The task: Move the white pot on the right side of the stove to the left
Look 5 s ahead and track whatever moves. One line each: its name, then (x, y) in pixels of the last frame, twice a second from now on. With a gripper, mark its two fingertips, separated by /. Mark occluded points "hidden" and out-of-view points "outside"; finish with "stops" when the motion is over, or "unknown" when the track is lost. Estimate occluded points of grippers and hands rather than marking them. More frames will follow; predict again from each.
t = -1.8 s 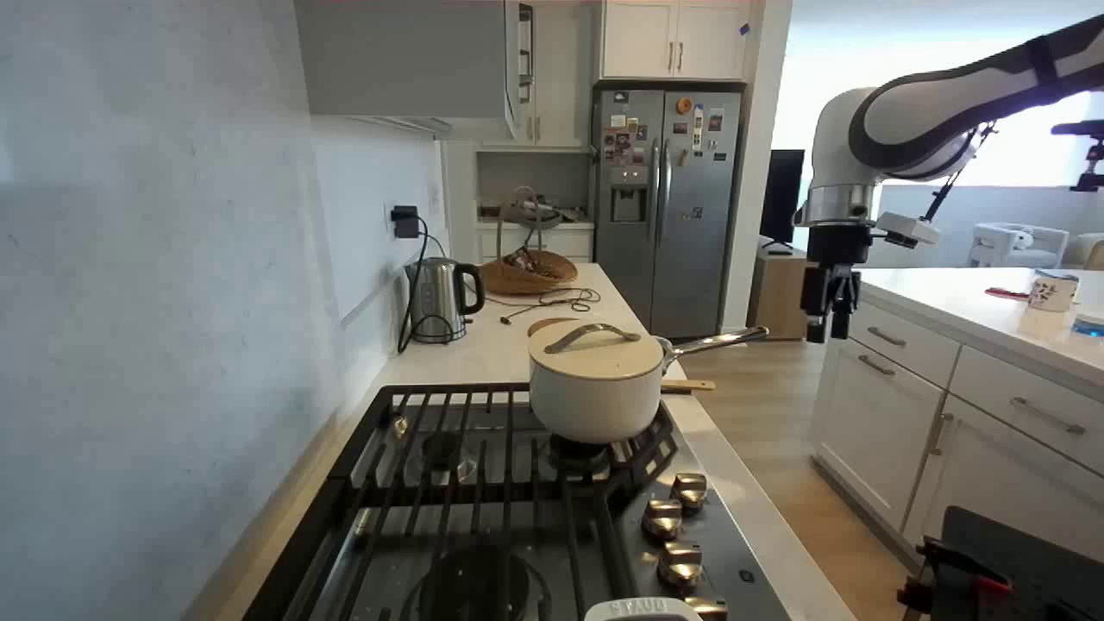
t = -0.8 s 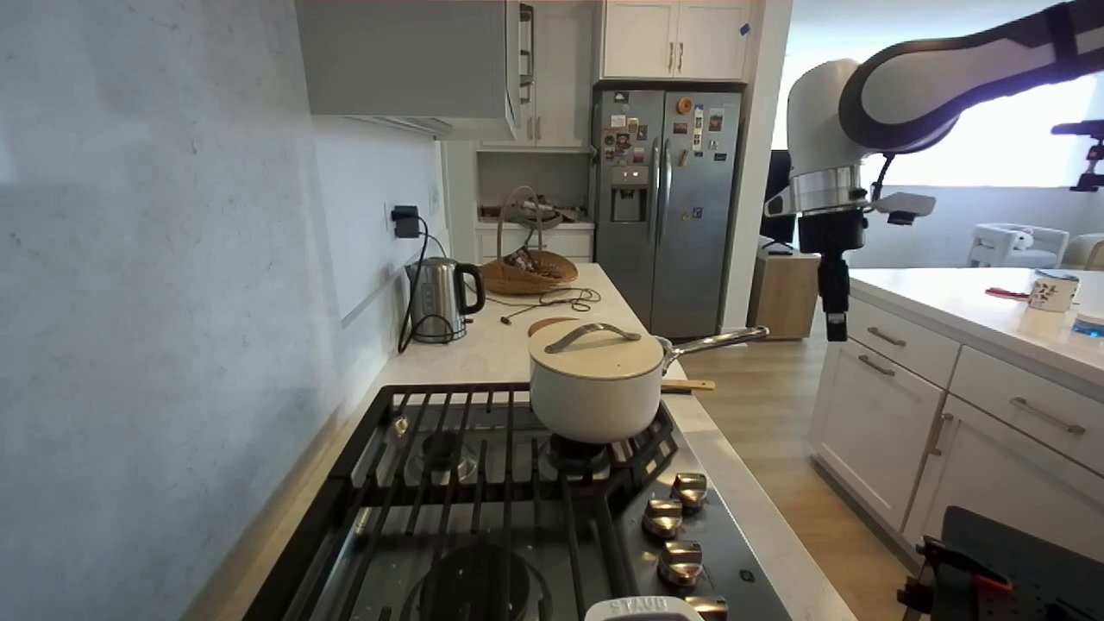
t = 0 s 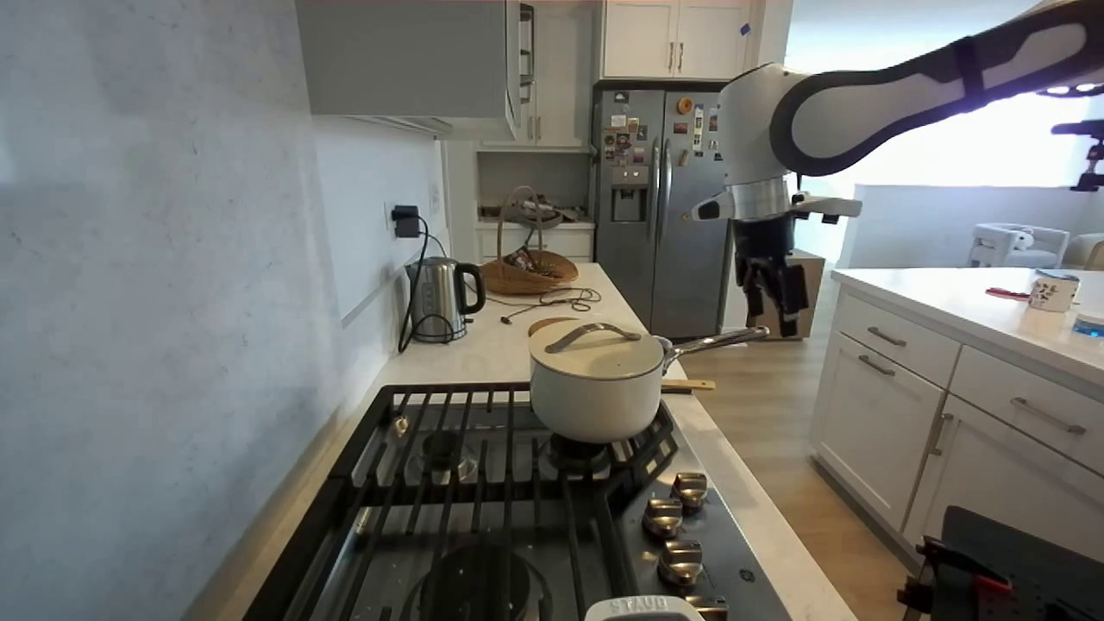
gripper: (754, 316)/(785, 335) (694, 319)/(721, 342) (681, 330)/(712, 349) (672, 337)/(706, 355) (669, 343)/(705, 360) (665, 353)/(702, 370) (660, 359)/(689, 372) (654, 351)/(683, 365) (662, 351)/(680, 360) stops

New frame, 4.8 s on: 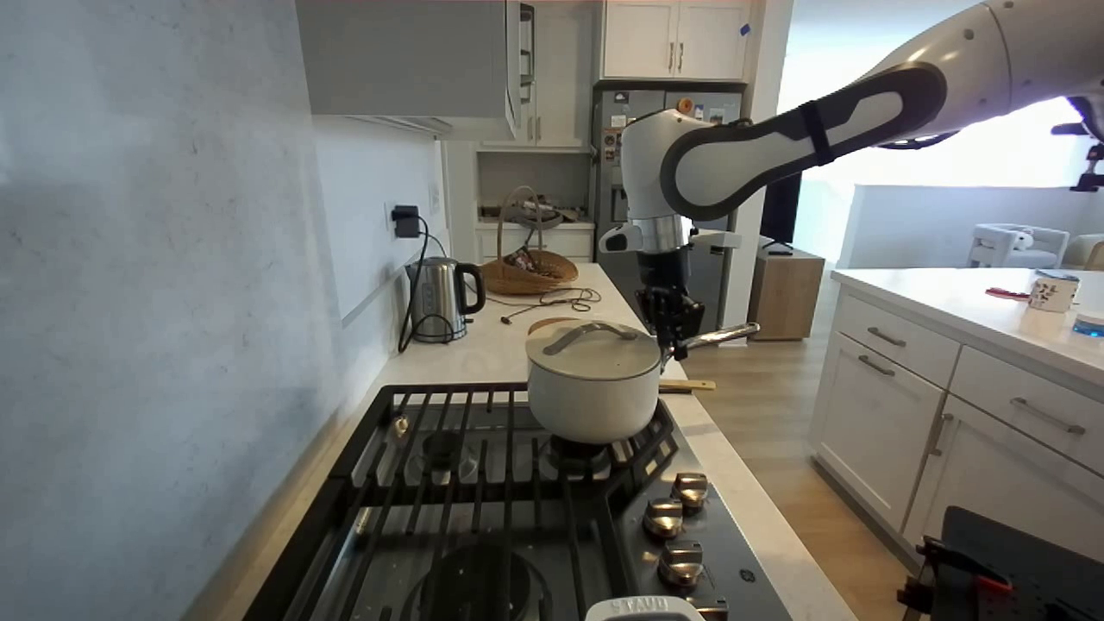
white pot with lid: (600, 378) (598, 381) (594, 384) (589, 393) (584, 402) (584, 419) (585, 435) (584, 448) (582, 469) (581, 491) (581, 511)
gripper: (664, 351)/(679, 358) (664, 352)/(678, 359) (660, 355)/(675, 362) (653, 362)/(670, 369) (652, 367)/(670, 373) (652, 378)/(672, 385) (657, 389)/(678, 395) (659, 396)/(682, 402) (661, 410)/(685, 416) (669, 429)/(696, 435) (679, 447)/(706, 454)

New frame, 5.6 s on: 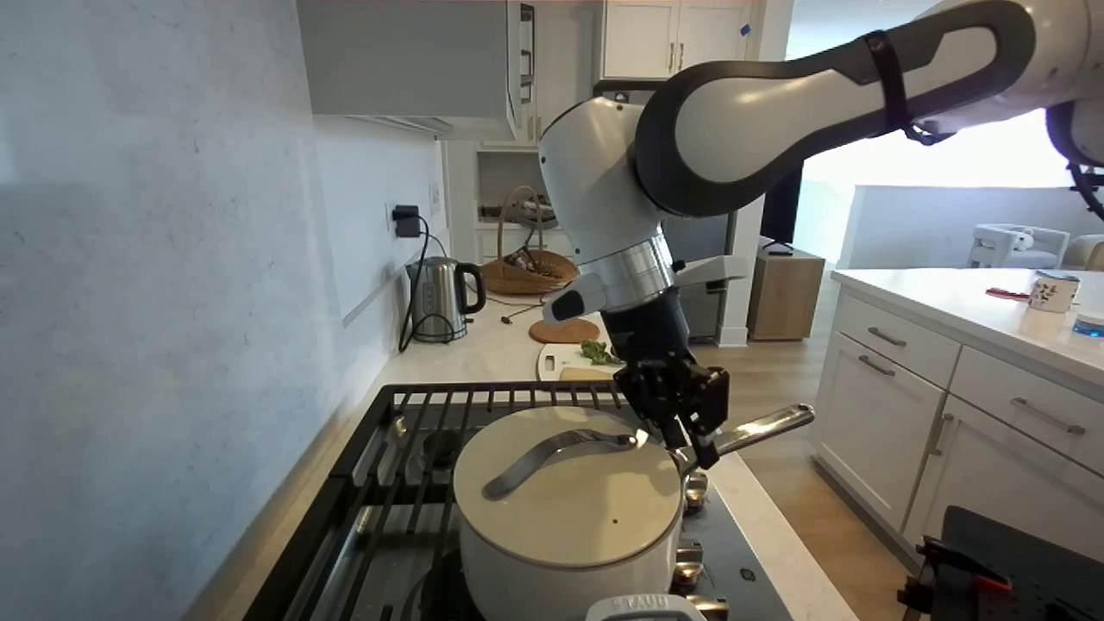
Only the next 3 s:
white pot with lid: (576, 521) (566, 524) (556, 527) (547, 530) stops
gripper: (679, 456)/(706, 464) (667, 462)/(693, 470) (649, 460)/(673, 468) (618, 455)/(668, 472) (615, 432)/(667, 448) (616, 376)/(661, 393) (629, 281)/(674, 290)

